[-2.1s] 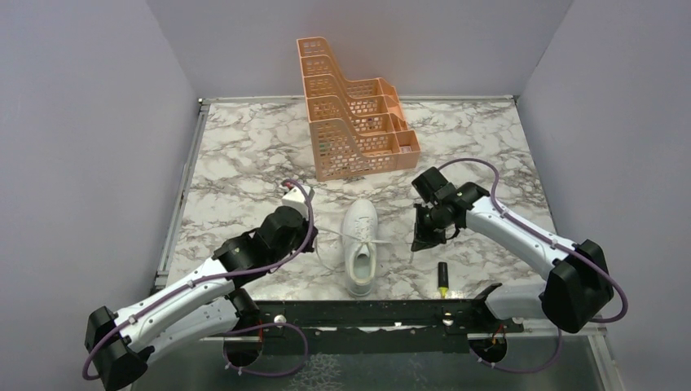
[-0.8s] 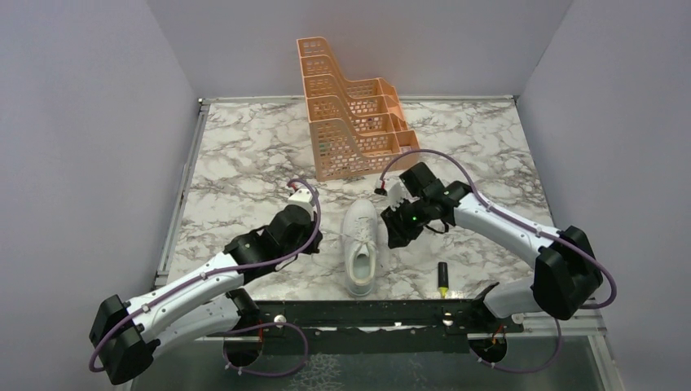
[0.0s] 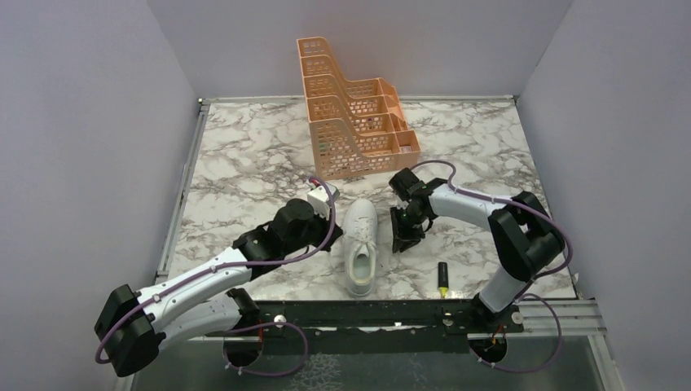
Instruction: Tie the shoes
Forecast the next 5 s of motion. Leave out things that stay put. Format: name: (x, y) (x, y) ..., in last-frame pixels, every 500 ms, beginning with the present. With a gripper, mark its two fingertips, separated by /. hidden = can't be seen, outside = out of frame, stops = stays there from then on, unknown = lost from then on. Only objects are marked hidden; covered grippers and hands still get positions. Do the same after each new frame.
robot's left gripper: (342, 230)/(342, 230) (346, 227)/(346, 227) (348, 222)/(348, 222) (344, 226)/(344, 226) (345, 220)/(345, 220) (348, 216)/(348, 216) (344, 217)/(344, 217) (352, 219)/(352, 219) stops
robot's right gripper: (396, 249)/(400, 249) (382, 192)/(382, 192) (321, 188)/(321, 188) (300, 221)/(308, 223) (360, 205)/(371, 197) (324, 266)/(320, 244) (308, 249)/(308, 237) (306, 247)/(307, 233) (306, 247)/(307, 235) (303, 248)/(303, 248) (310, 255)/(310, 255)

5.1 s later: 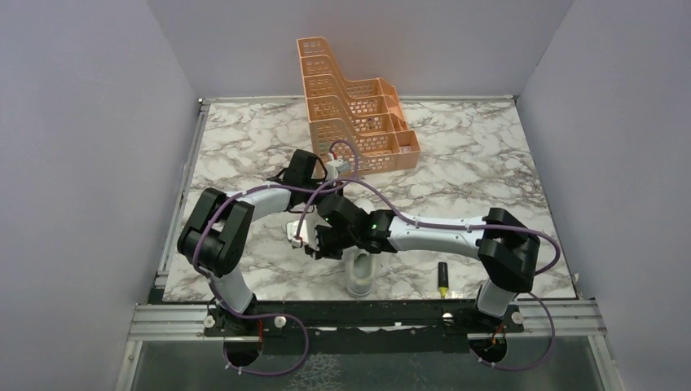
robot's right gripper: (311, 257)/(311, 255) (317, 269)/(312, 254) (316, 265)/(311, 251) (313, 262)/(313, 260) (311, 258)/(311, 258) (321, 253)/(321, 253) (347, 245)/(347, 245) (375, 228)/(375, 228) (377, 226)/(377, 226) (411, 236)/(411, 236) (423, 262)/(423, 262)

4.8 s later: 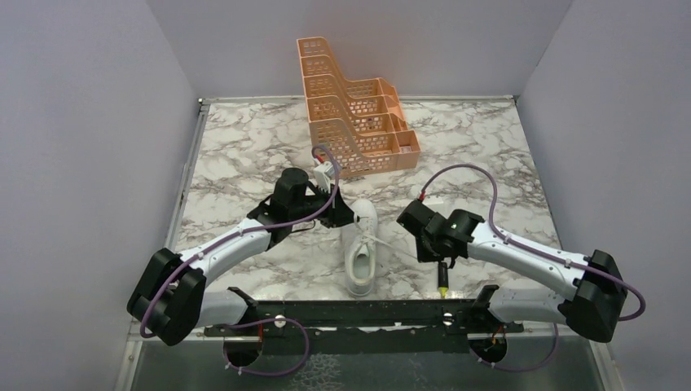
robot's left gripper: (359, 217)/(359, 217) (357, 219)/(357, 219) (357, 219)/(357, 219) (357, 219)/(357, 219) (357, 219)/(357, 219) (357, 219)/(357, 219) (357, 219)/(357, 219) (356, 219)/(356, 219) (351, 225)/(351, 225) (346, 243)/(346, 243) (334, 251)/(340, 251)
robot's right gripper: (425, 255)/(425, 255) (395, 262)/(414, 256) (391, 235)/(396, 222) (380, 233)/(379, 222) (376, 237)/(375, 230) (372, 237)/(372, 235) (374, 239)/(374, 235) (374, 237)/(374, 237) (378, 237)/(378, 237) (375, 242)/(375, 242) (376, 244)/(376, 244)

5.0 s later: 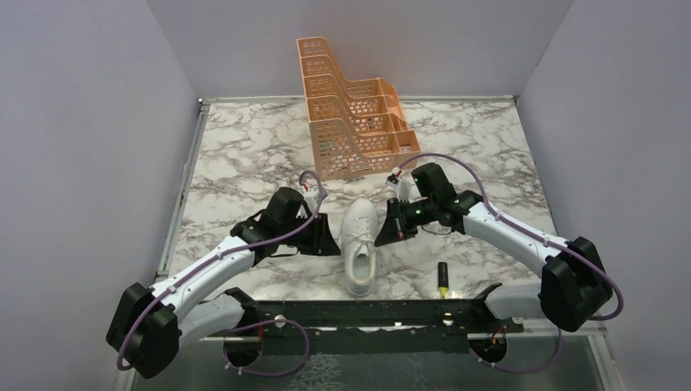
robot's left gripper: (334, 251)/(340, 252) (337, 225)/(345, 227) (362, 227)/(368, 231) (363, 230)/(367, 233) (365, 230)/(365, 230) (365, 230)/(365, 230) (366, 227)/(366, 227) (364, 235)/(364, 235) stops
robot's right gripper: (376, 244)/(376, 244) (376, 246)/(376, 246) (374, 243)/(374, 243) (374, 242)/(374, 242) (373, 243)/(373, 243) (367, 238)/(367, 238) (364, 238)/(364, 238) (361, 238)/(361, 238) (362, 232)/(362, 232) stops

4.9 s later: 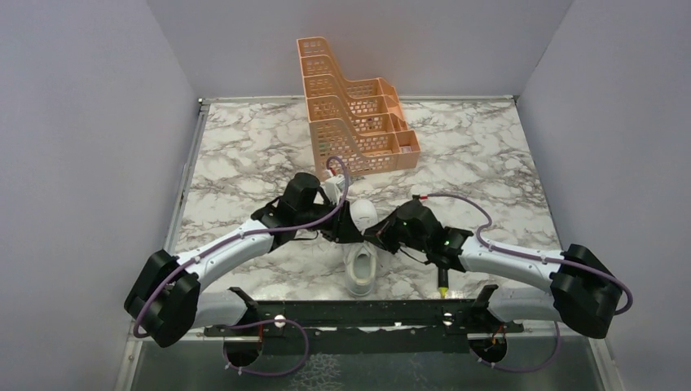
robot's left gripper: (360, 236)/(364, 238) (347, 217)/(351, 219) (346, 232)/(349, 233) (355, 226)/(357, 228) (357, 228)/(359, 229) (357, 227)/(359, 229) (359, 228)/(361, 230) (360, 231)/(363, 233) (359, 227)/(362, 229) stops

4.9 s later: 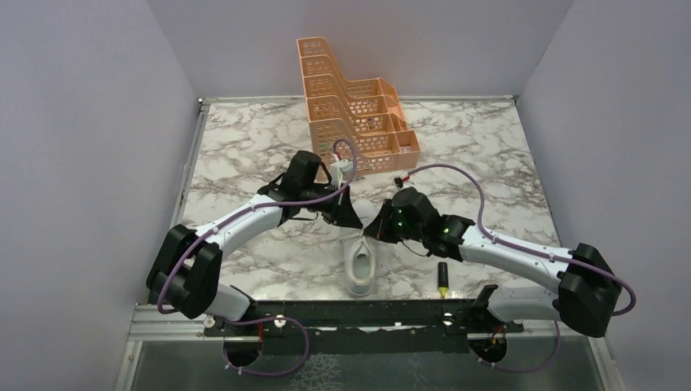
robot's left gripper: (363, 225)/(363, 225) (363, 229)/(363, 229) (362, 228)/(362, 228) (363, 235)/(363, 235) (366, 240)/(366, 240) stops
robot's right gripper: (365, 231)/(365, 231) (365, 234)/(365, 234) (362, 231)/(362, 231) (363, 229)/(363, 229) (365, 232)/(371, 233) (374, 233)/(384, 234) (371, 214)/(374, 214) (370, 225)/(372, 225) (367, 232)/(369, 232) (364, 234)/(367, 233) (362, 235)/(363, 235)

